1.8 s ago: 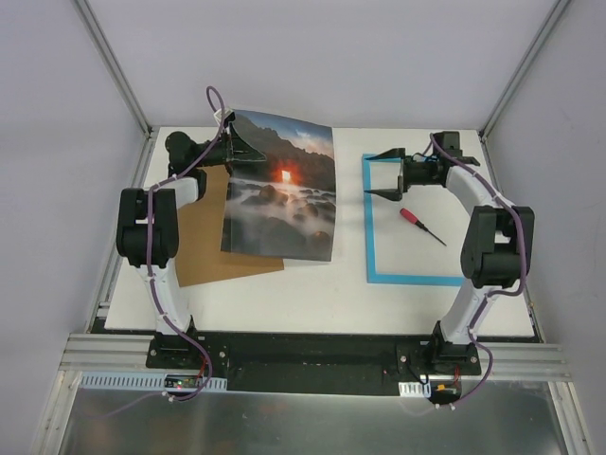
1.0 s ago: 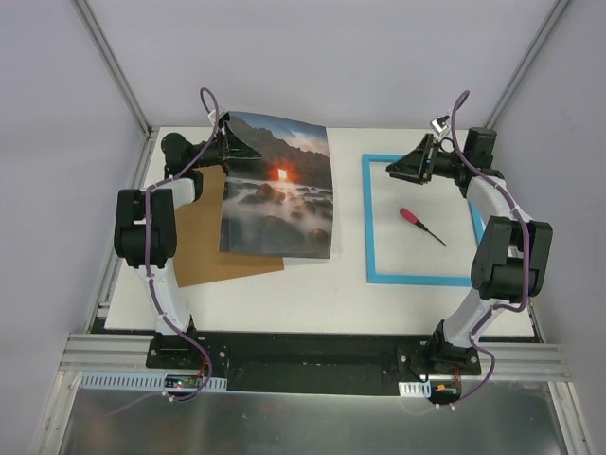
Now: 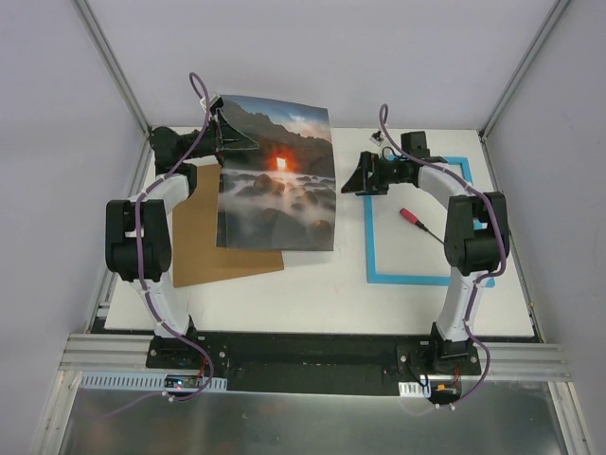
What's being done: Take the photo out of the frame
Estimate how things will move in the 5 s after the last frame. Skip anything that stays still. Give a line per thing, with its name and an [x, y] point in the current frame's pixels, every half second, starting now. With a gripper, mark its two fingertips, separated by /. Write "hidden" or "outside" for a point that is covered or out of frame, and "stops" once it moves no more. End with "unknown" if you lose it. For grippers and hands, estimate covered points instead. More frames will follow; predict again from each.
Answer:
sunset landscape photo: [277, 173] [276, 175] [276, 175] [276, 176] [276, 181] [276, 183] [276, 183] [276, 182] [278, 180] [271, 180] [262, 186]
clear plastic sheet: [282, 177] [286, 173] [290, 169] [290, 169] [291, 169] [291, 169] [289, 170] [282, 172] [274, 173] [268, 177] [265, 185]
robot's left gripper: [261, 155]/[257, 143] [261, 155]/[256, 143] [261, 159]/[257, 149] [261, 159]/[258, 149] [261, 159]/[258, 150] [261, 160]/[258, 150] [261, 160]/[258, 150] [261, 160]/[258, 150] [261, 160]/[257, 151] [257, 162]/[255, 153] [243, 170]/[240, 159]
robot's right gripper: [343, 190]/[356, 193] [343, 178]/[349, 184] [340, 161]/[338, 168] [333, 168]/[335, 182] [324, 173]/[327, 189] [325, 175]/[330, 195] [324, 189]/[334, 197] [319, 192]/[325, 196] [324, 185]/[324, 186] [332, 181]/[332, 181] [348, 186]/[348, 186]

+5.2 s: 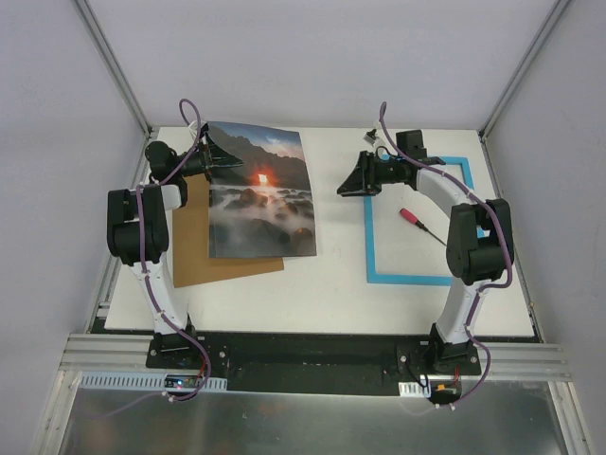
sunset landscape photo: [260, 191] [256, 185] [243, 185] [235, 190] [233, 194] [233, 194] [233, 193] [245, 159] [268, 166] [285, 206] [291, 225]
clear plastic sheet: [265, 190] [296, 206] [323, 217] stops
robot's left gripper: [245, 171]/[242, 159] [254, 165]/[251, 155] [243, 166]/[241, 158] [226, 178]/[232, 163] [216, 187]/[226, 179] [202, 187]/[210, 181] [204, 185]/[204, 185] [230, 139]/[230, 139] [273, 130]/[273, 130] [272, 191]/[272, 190] [255, 200]/[256, 200]
robot's right gripper: [338, 191]/[342, 194] [326, 187]/[335, 194] [322, 189]/[333, 197] [324, 192]/[336, 198] [318, 200]/[333, 202] [319, 202]/[334, 204] [320, 201]/[336, 202] [336, 188]/[352, 190] [361, 172]/[378, 175] [380, 164]/[400, 166] [384, 173]/[405, 175]

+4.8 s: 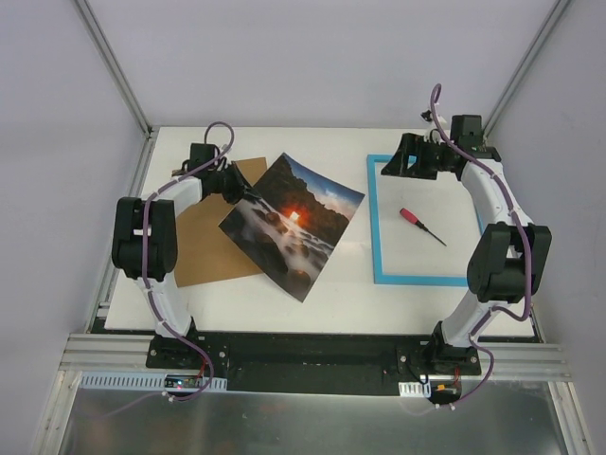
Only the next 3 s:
robot's left gripper: [260, 195]/[261, 194] [252, 205]/[252, 205] [243, 214]/[244, 214] [242, 222]/[257, 204] [231, 205]/[254, 192] [194, 188]/[223, 188] [179, 199]/[210, 208]
robot's right gripper: [383, 172]/[404, 174] [384, 176]/[406, 179] [386, 174]/[408, 178] [388, 176]/[412, 179] [397, 179]/[423, 179] [412, 195]/[442, 189] [425, 221]/[462, 210]

